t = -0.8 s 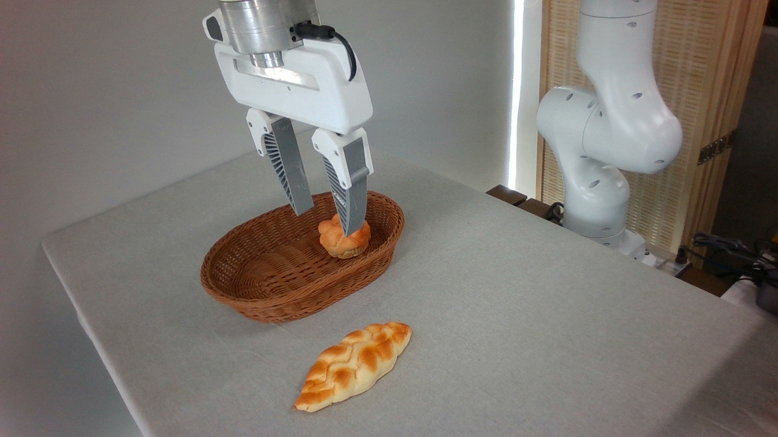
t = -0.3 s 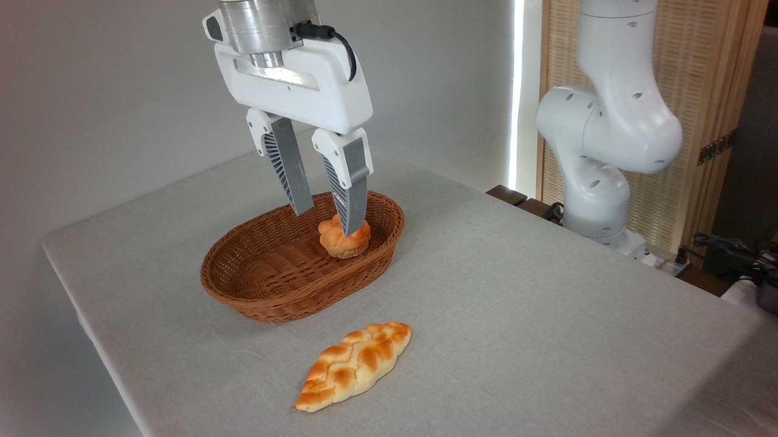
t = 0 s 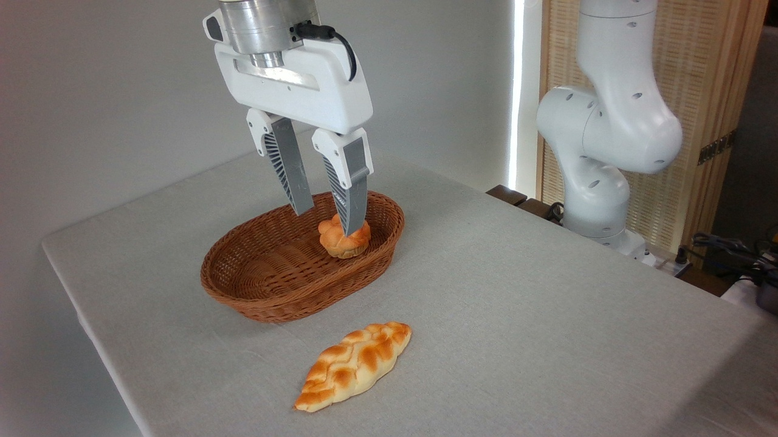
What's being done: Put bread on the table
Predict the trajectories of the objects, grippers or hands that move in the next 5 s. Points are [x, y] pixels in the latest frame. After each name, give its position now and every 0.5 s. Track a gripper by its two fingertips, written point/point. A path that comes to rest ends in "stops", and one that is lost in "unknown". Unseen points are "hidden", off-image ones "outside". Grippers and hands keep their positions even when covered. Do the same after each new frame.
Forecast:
round bread bun: [344, 235] [344, 235] [344, 235] [344, 235] [345, 236] [347, 239] [328, 231] [393, 267] [516, 334] [553, 355] [552, 353]
robot gripper: [304, 211]/[353, 233] [304, 211]/[353, 233] [316, 211]/[363, 233] [316, 211]/[350, 237] [333, 222]/[360, 248] [340, 227]/[359, 245] [321, 218]/[336, 232] [357, 232]/[372, 244] [432, 263]/[450, 275] [433, 262]/[455, 279] [349, 202]/[385, 223]

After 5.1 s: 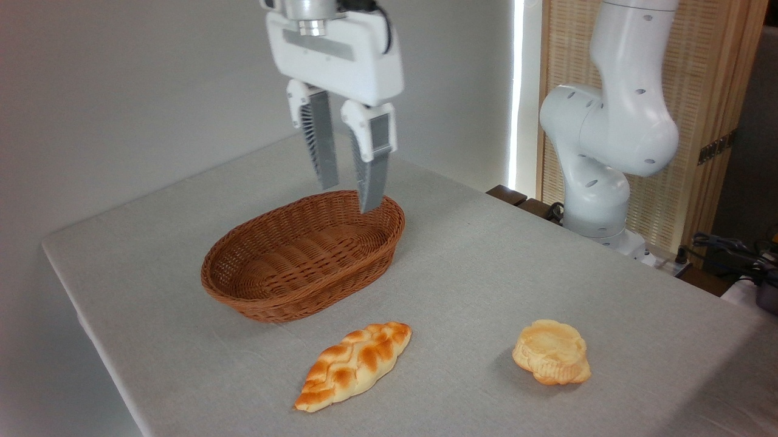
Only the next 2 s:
robot gripper: [329, 188]/[368, 210] [327, 202]/[367, 225] [324, 212]/[366, 236] [325, 213]/[369, 240] [326, 217]/[370, 244]

